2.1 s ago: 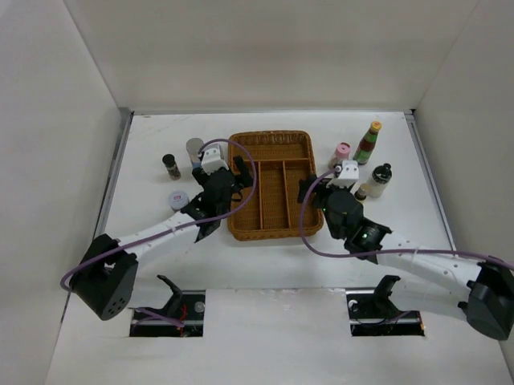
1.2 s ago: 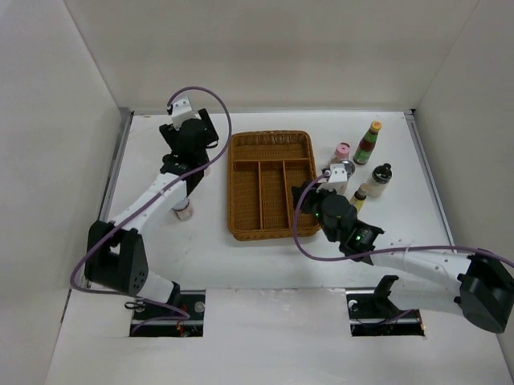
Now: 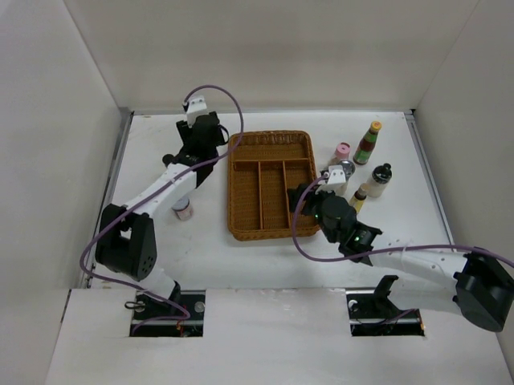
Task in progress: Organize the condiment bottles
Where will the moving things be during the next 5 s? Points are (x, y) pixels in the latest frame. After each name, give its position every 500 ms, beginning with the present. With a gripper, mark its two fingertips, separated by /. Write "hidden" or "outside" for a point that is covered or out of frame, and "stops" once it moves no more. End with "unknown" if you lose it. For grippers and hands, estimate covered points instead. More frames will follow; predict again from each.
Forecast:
dark-topped glass grinder: (341, 177) (341, 177) (341, 177) (341, 177) (341, 177) (341, 177) (341, 177) (341, 175) (293, 132) (274, 144) (274, 144)
robot's left gripper: (195, 136)/(212, 131) (233, 121)/(250, 119) (233, 134)/(256, 132) (221, 120)/(251, 114) (227, 158)/(241, 156) (235, 174)/(250, 173) (235, 174)/(251, 173) (230, 175)/(255, 173) (223, 178)/(249, 175) stops
robot's right gripper: (288, 189)/(308, 186) (291, 188)/(312, 186) (291, 187)/(314, 185) (304, 184)/(309, 184) (331, 151)/(358, 158) (332, 156)/(359, 158) (331, 169)/(357, 170) (336, 164)/(355, 165) (290, 118)/(310, 118) (269, 140)/(287, 137) (269, 139)/(293, 135)

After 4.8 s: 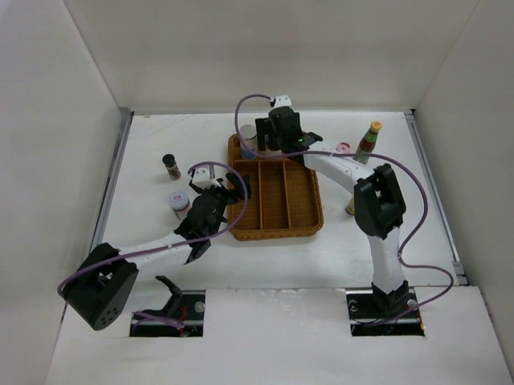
pink-capped shaker: (340, 157) (340, 157) (340, 157) (335, 143) (309, 129) (299, 143) stops
robot's left gripper: (222, 178)/(248, 174) (225, 178)/(246, 175) (228, 179)/(247, 177) (227, 179)/(249, 177) (224, 179)/(250, 176) (224, 179)/(250, 176) (222, 176)/(235, 174) (167, 186)/(193, 172) (168, 204)/(191, 193) (179, 201)/(197, 194) (230, 159)/(249, 155)
robot's right gripper: (263, 140)/(287, 136) (337, 118)/(352, 122) (336, 147)/(357, 152) (336, 141)/(350, 144) (300, 122)/(314, 123) (291, 142)/(311, 142) (315, 133)/(319, 134) (295, 188)/(318, 188) stops

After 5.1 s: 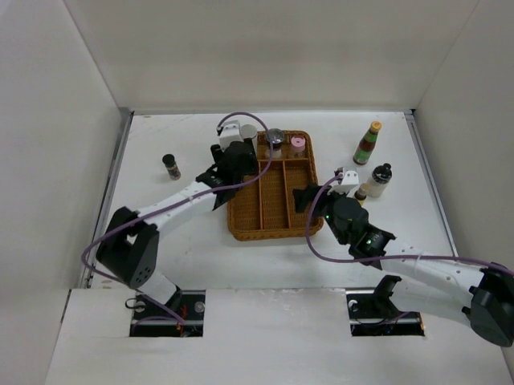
small black-capped spice bottle: (171, 167) (171, 167) (171, 167) hidden hidden hidden hidden hidden hidden hidden (244, 196)
robot's left gripper: (232, 160)/(250, 156) (238, 168)/(255, 166) (228, 158)/(253, 153) (161, 160)/(182, 147) (162, 159)/(175, 150) (166, 158)/(174, 152) (179, 150)/(189, 144) (237, 164)/(248, 163) (238, 185)/(249, 184) (234, 186)/(257, 186) (225, 172)/(255, 171)
robot's right gripper: (294, 189)/(318, 188) (294, 190)/(318, 188) (294, 191)/(318, 189) (293, 190)/(318, 189) (292, 191)/(317, 189) (292, 191)/(317, 189) (293, 191)/(317, 189) (306, 189)/(311, 189) (314, 188)/(338, 189) (342, 180)/(371, 188) (357, 178)/(383, 187)

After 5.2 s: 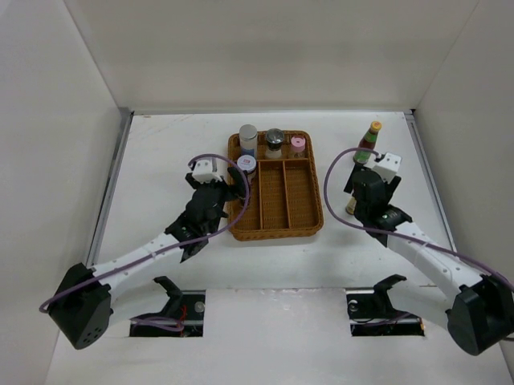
small yellow-labelled bottle: (357, 200) (357, 200) (333, 187) (286, 164) (273, 170) stops
green-labelled sauce bottle with yellow cap: (367, 144) (367, 144) (367, 144) (367, 144) (367, 144) (367, 144) (367, 144) (367, 144) (367, 144) (356, 145) (325, 150)
robot's left gripper: (216, 174)/(245, 170) (200, 181)/(226, 173) (198, 181)/(224, 172) (192, 185)/(217, 174) (192, 186)/(217, 175) stops
robot's right gripper: (357, 178)/(379, 186) (359, 183)/(371, 188) (356, 174)/(365, 177) (279, 148)/(288, 148) (267, 155)/(276, 153) (261, 154)/(281, 152) (340, 112)/(346, 113) (365, 124)/(386, 131) (370, 126)/(381, 129) (371, 125)/(382, 128) (328, 129)/(341, 130)

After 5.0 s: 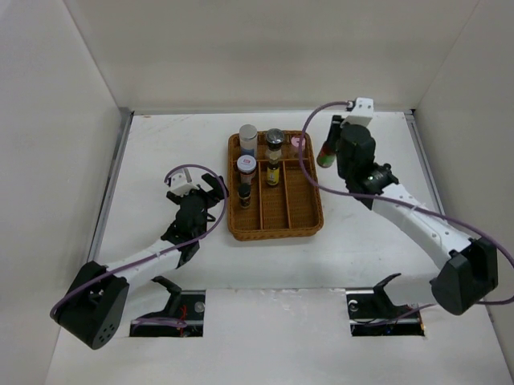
green-labelled sauce bottle with yellow cap: (330, 147) (278, 187) (275, 195) stops
white bottle with black cap: (377, 180) (377, 180) (377, 180) (377, 180) hidden hidden hidden hidden (302, 166) (299, 171) (299, 171)
robot's left gripper: (196, 187)/(220, 176) (195, 186)/(220, 175) (195, 186)/(220, 175) (195, 186)/(220, 175) (196, 186)/(221, 176) (196, 188)/(221, 177) (198, 187)/(222, 176) (192, 188)/(216, 176) (185, 198)/(207, 182) (187, 196)/(209, 181) (190, 184)/(213, 169)
robot's right gripper: (333, 127)/(345, 128) (275, 165)/(286, 162) (270, 179)/(281, 176) (259, 183)/(284, 174) (360, 151)/(378, 158) (372, 172)/(397, 183) (373, 167)/(389, 175) (325, 147)/(344, 150) (297, 159)/(314, 159) (290, 158)/(316, 158) (320, 161)/(345, 166)

